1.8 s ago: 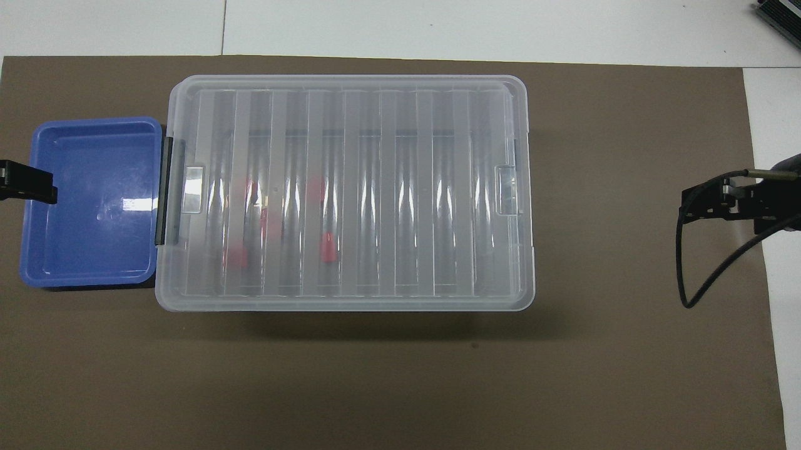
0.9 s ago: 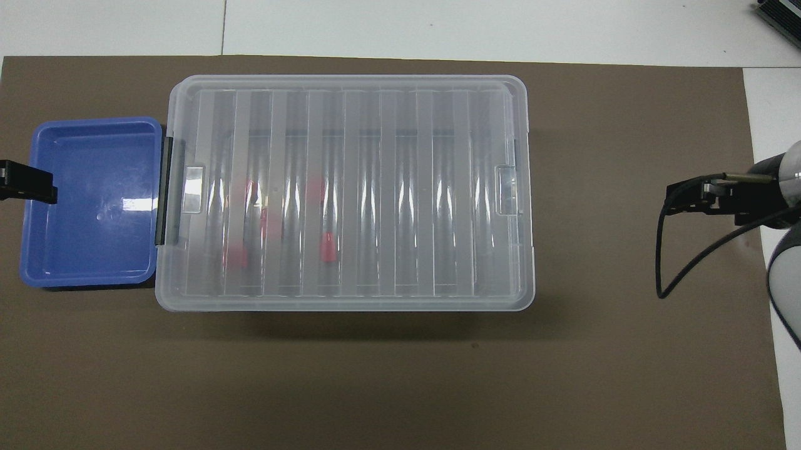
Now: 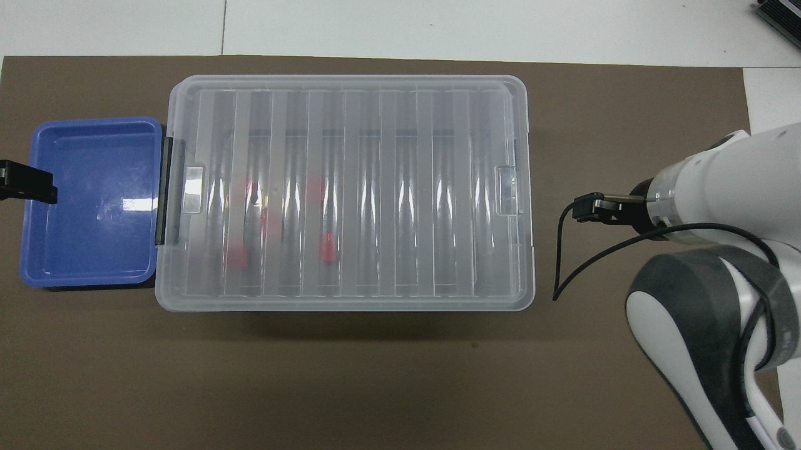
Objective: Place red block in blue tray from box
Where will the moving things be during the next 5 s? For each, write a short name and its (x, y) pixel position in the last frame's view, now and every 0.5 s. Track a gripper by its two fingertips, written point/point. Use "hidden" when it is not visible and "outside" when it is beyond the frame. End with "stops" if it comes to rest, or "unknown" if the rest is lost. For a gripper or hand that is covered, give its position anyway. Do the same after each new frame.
clear ribbed plastic lid: (347, 193) (347, 193) (347, 193) (347, 193) (348, 193) (375, 193) (397, 193) (446, 193) (471, 193) (480, 192) (488, 191)
robot's left gripper: (46, 194)/outside (46, 194)/outside (46, 194)/outside (46, 194)/outside (46, 194)/outside (46, 194)/outside (46, 194)/outside (46, 194)/outside (46, 194)/outside (46, 194)/outside (85, 183)/(9, 191)
robot's right gripper: (636, 222)/(582, 214) (588, 212)/(537, 205) (568, 212)/(518, 207) (564, 219)/(515, 216) (570, 224)/(520, 222) (595, 224)/(545, 226) (629, 220)/(579, 225) (671, 214)/(622, 225) (699, 209)/(651, 223) (709, 210)/(661, 223) (714, 203)/(661, 215)

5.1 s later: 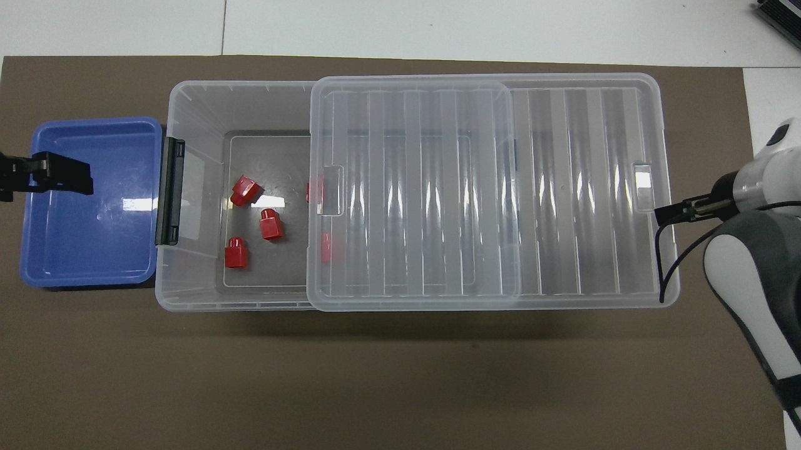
red block: (270, 224) (270, 224) (270, 224) (270, 224) (270, 224) (272, 225) (272, 225) (259, 226) (198, 215) (31, 208) (31, 195)
robot's left gripper: (113, 163)/(43, 184) (226, 190)/(170, 212) (265, 197)/(214, 212) (286, 201)/(242, 212) (286, 210)/(243, 220) (286, 219)/(245, 228) (279, 221)/(256, 226) (267, 221)/(251, 225) (197, 208)/(175, 213) (41, 204)/(18, 204) (63, 199)/(44, 197)
robot's right gripper: (714, 202)/(659, 212) (708, 209)/(650, 209) (724, 208)/(658, 202) (751, 194)/(679, 187) (746, 200)/(675, 193) (740, 208)/(670, 202) stops

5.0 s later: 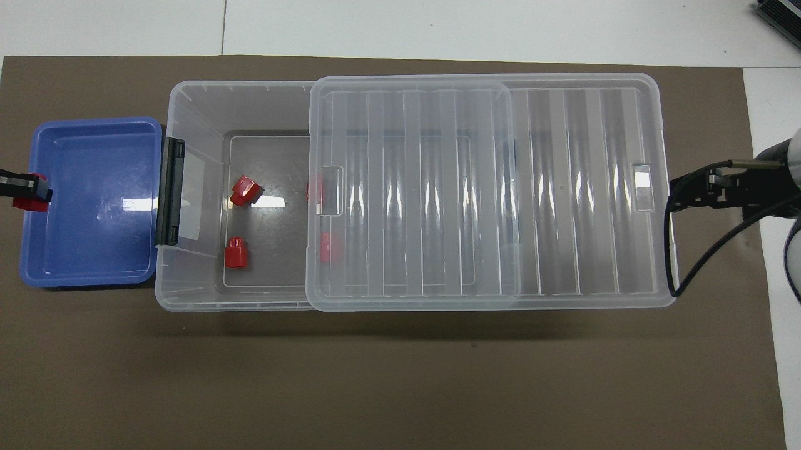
clear ribbed plastic lid: (489, 191) (489, 191) (489, 191) (489, 191) (489, 191) (479, 192) (445, 193) (422, 194) (365, 194) (357, 194) (348, 194)
red block: (31, 194) (71, 208) (89, 211) (97, 210) stops
robot's left gripper: (68, 201)/(48, 199) (82, 212)/(64, 209) (98, 213)/(81, 211) (105, 210)/(89, 208) (109, 213)/(93, 211) (112, 212)/(93, 210) (118, 213)/(81, 209) (96, 198)/(48, 192) (58, 192)/outside (128, 212)/(59, 205) (133, 214)/(63, 204)
robot's right gripper: (741, 207)/(675, 201) (701, 197)/(694, 196) (704, 193)/(704, 193) (688, 189)/(688, 188) (678, 190)/(677, 190) (658, 191)/(658, 191) (630, 195)/(630, 195) (588, 204)/(587, 204) (548, 214)/(548, 214) (537, 221)/(537, 221) (536, 222)/(535, 222)

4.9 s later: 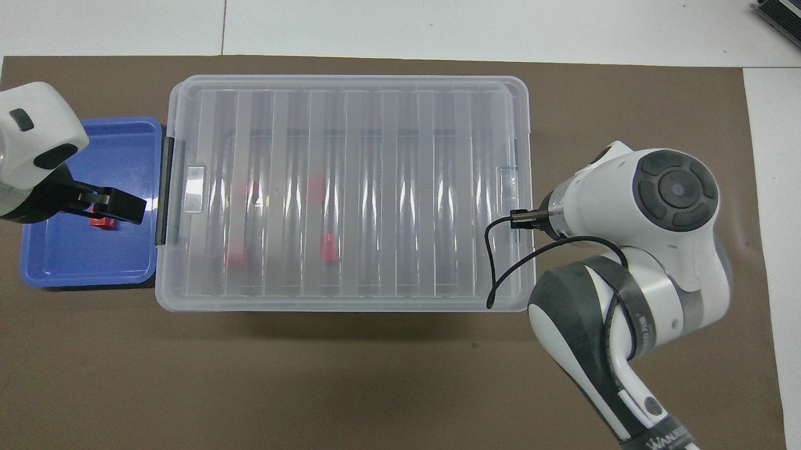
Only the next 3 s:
robot's right gripper: (535, 222)/(535, 222) (562, 229)/(562, 229) (641, 227)/(620, 223) (710, 216)/(643, 204) (721, 198)/(651, 187) (740, 209)/(669, 198) (747, 212)/(675, 204)

